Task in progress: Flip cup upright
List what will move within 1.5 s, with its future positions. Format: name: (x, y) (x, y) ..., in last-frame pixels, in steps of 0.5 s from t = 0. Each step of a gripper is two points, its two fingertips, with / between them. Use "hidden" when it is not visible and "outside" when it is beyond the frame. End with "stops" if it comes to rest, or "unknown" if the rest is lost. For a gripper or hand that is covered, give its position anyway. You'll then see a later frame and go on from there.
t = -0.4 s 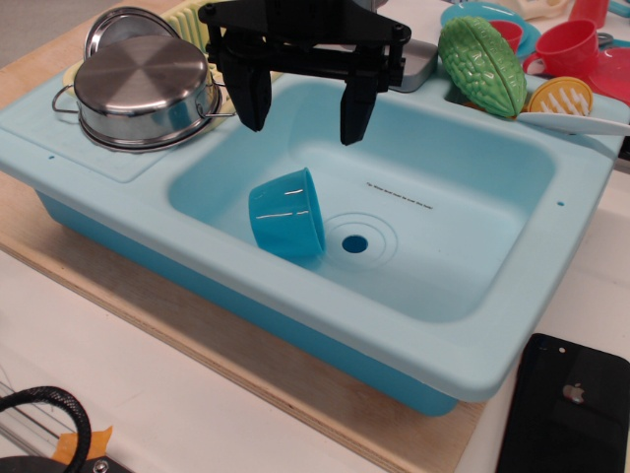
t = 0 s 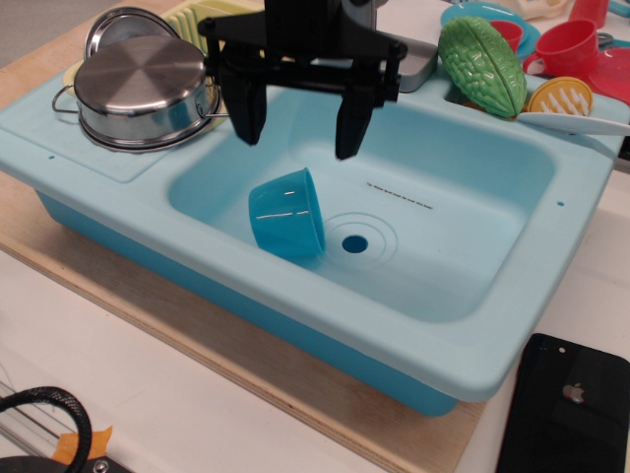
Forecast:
black robot gripper: (252, 144)/(342, 158) (276, 163)/(361, 182) (266, 182)/(348, 195) (256, 200)/(322, 209)

